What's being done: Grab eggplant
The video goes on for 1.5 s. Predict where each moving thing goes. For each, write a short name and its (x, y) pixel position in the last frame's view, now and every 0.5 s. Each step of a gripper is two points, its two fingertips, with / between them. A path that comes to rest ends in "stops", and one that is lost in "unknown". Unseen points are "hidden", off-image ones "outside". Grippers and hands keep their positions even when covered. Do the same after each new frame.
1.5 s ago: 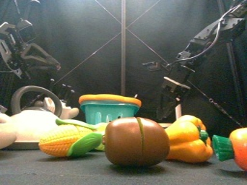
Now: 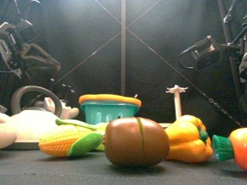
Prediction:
right gripper: outside outside (239, 145)/(225, 137) (231, 149)/(218, 141)

